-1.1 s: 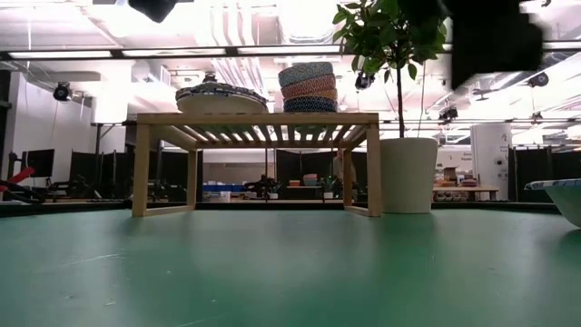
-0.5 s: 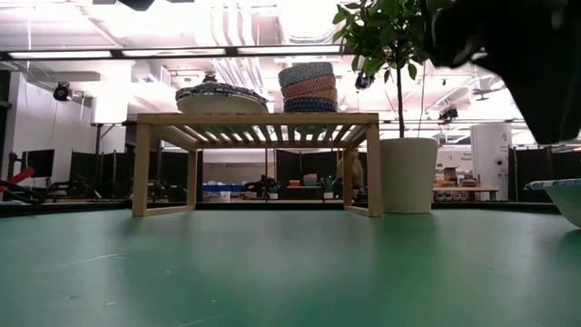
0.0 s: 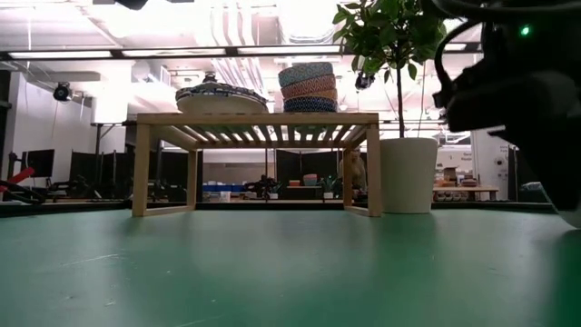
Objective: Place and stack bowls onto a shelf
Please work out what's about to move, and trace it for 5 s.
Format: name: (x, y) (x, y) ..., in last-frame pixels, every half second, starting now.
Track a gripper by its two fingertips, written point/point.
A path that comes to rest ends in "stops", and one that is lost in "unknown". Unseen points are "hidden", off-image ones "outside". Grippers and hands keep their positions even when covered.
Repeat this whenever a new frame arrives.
white bowl with blue patterned rim: (566, 200) (536, 159) (296, 41) (220, 23) (230, 57) (228, 71) (219, 82) (220, 90) stops
robot's left gripper: outside outside outside outside outside outside outside outside outside outside (106, 9)/(102, 6)
robot's right gripper: (577, 207)/outside (536, 150)/(536, 150) outside outside (221, 35)/(221, 35) (219, 49)/(220, 49) (219, 42)/(228, 42) (208, 44)/(215, 44) (208, 40)/(208, 40) outside outside

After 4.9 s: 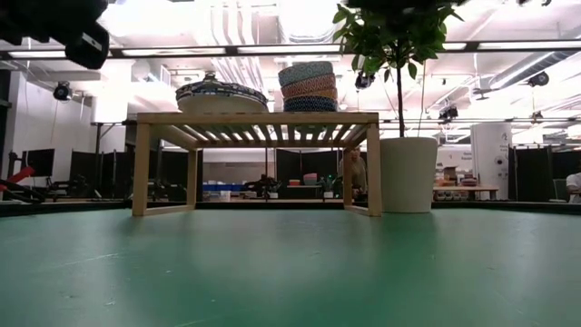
robot's left gripper: (102, 0)/outside (114, 26)/(111, 22) (120, 41)/(117, 38) (122, 48)/(119, 46) (129, 60)/(128, 58) (129, 66)/(127, 64) stops
robot's right gripper: outside (417, 9)/(417, 9) (426, 37)/(426, 37) (444, 32)/(444, 32) (478, 23)/(478, 23) (457, 93)/(457, 93) (458, 102)/(458, 102) stops

